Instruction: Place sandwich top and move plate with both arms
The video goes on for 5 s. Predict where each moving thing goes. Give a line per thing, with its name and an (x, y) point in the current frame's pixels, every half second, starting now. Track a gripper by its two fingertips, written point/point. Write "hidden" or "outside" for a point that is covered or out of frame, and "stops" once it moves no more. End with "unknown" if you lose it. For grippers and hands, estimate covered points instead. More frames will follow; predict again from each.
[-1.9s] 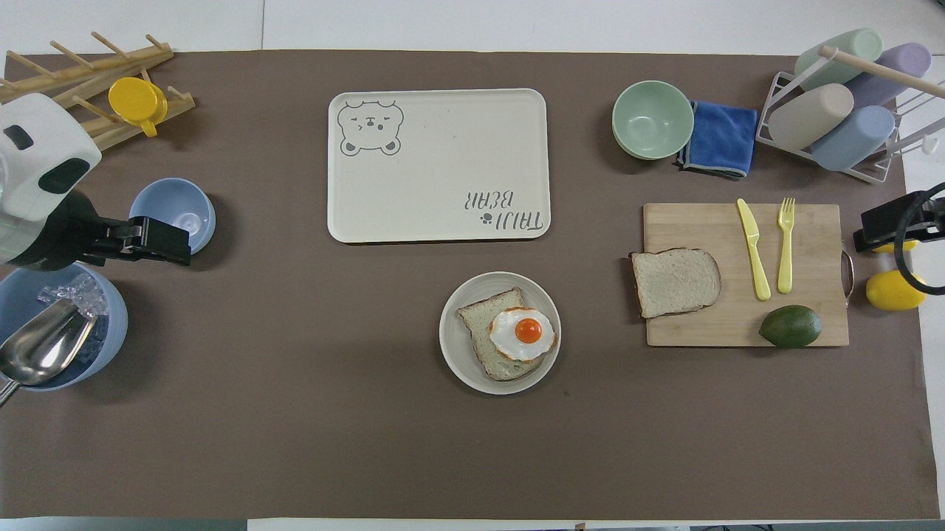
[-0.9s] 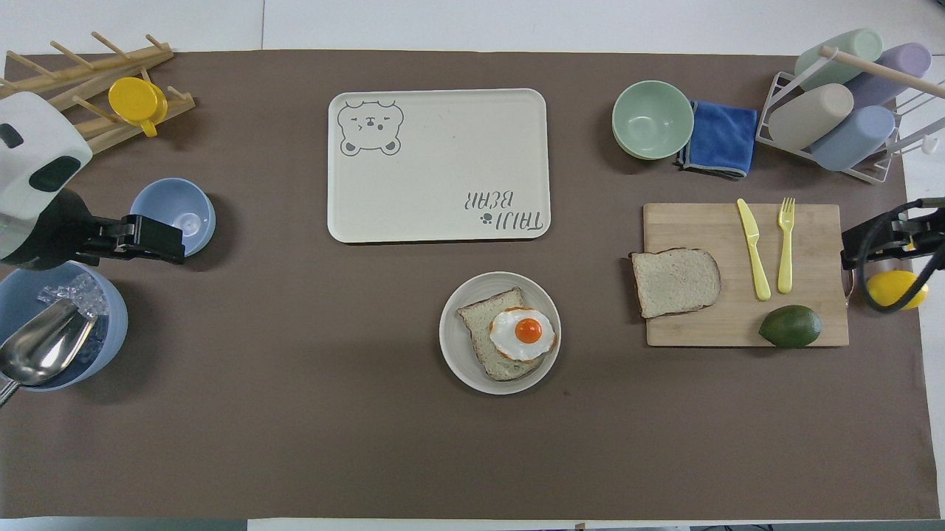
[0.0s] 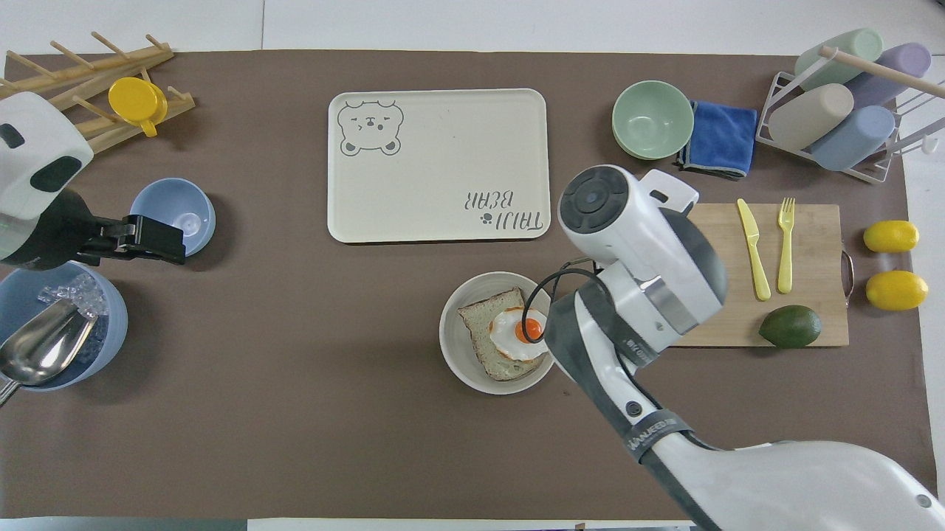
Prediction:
plain bread slice: hidden (675, 282) (675, 282) (681, 281) (646, 289) (576, 302) (533, 316) (516, 325) (510, 327) (504, 327) hidden
robot's left gripper: (175, 252)/(94, 255) (175, 249)/(94, 252) (176, 242)/(95, 245) (178, 243)/(98, 245) (178, 243)/(98, 246) (178, 244)/(97, 247) (178, 243)/(98, 248) (178, 243)/(98, 248) (178, 242)/(98, 247) (190, 246)/(113, 251) (233, 251)/(163, 258)
robot's right gripper: (688, 265)/(630, 276) (667, 268)/(617, 283) (677, 273)/(629, 290) (661, 281)/(650, 285) (623, 302)/(619, 303) (554, 299)/(549, 300) (507, 317)/(502, 319) (498, 332)/(493, 334) (486, 334)/(481, 335) (496, 326)/(472, 332) (545, 299)/(496, 307)

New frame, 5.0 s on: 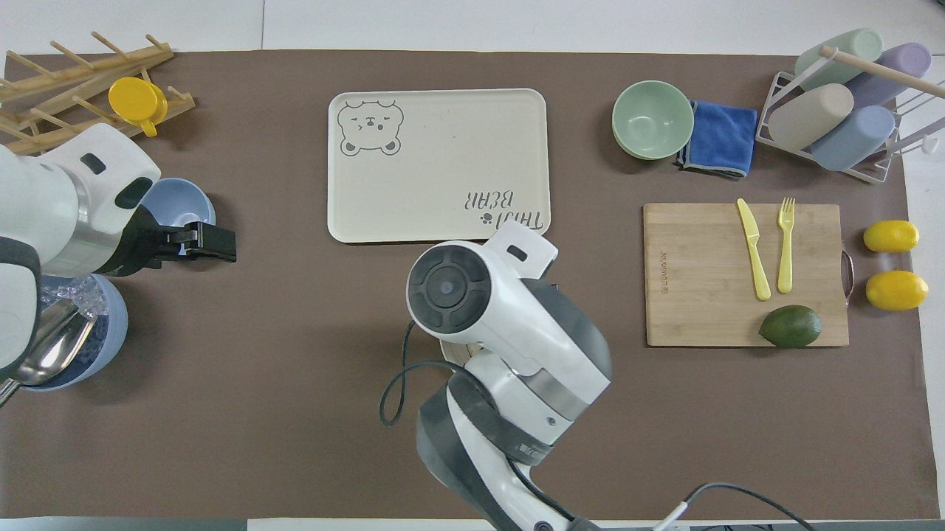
plain bread slice: hidden hidden (503, 327) (503, 327) (503, 327) (503, 327) (502, 324) (496, 310) (487, 282) (458, 221) (438, 169)
round white plate: (501, 332) (501, 332) (501, 332) (501, 332) (501, 332) (499, 332) (499, 329) (493, 316) (485, 292) (458, 234) (440, 181)
bread slice with fried egg: hidden hidden (503, 335) (503, 335) (503, 335) (503, 335) (502, 331) (498, 318) (489, 294) (463, 236) (444, 182)
robot's left gripper: (227, 251)/(157, 258) (344, 283)/(282, 292) (437, 334)/(382, 340) (455, 343)/(411, 346) (456, 338)/(417, 341) (449, 333)/(432, 334) (446, 328)/(443, 329) (438, 317)/(435, 318) (425, 294)/(422, 295) (396, 243)/(394, 244) (379, 189)/(377, 190)
robot's right gripper: (539, 302)/(493, 309) (673, 257)/(601, 262) (840, 240)/(761, 238) (865, 243)/(782, 241) (912, 249)/(825, 248) (911, 254)/(825, 252) (920, 261)/(835, 259) (943, 262)/(858, 259) outside/(864, 261) stops

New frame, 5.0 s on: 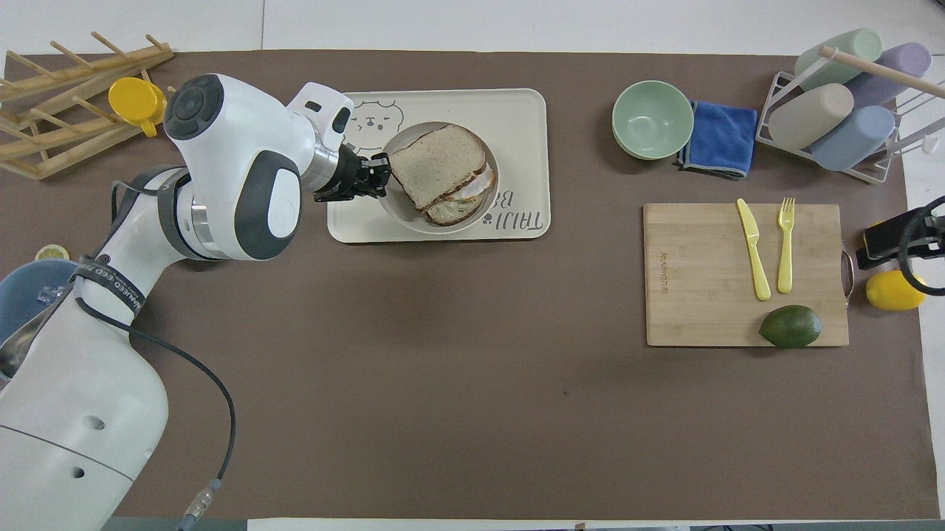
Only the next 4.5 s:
robot's left gripper: (379, 186)/(377, 187) (383, 174)/(381, 175) (384, 173)/(382, 174) (394, 165)/(362, 174) (351, 144)/(303, 157) (246, 169)/(179, 173) (128, 215)/(47, 227) (145, 241)/(64, 251) (133, 263)/(49, 272) (128, 254)/(43, 264)

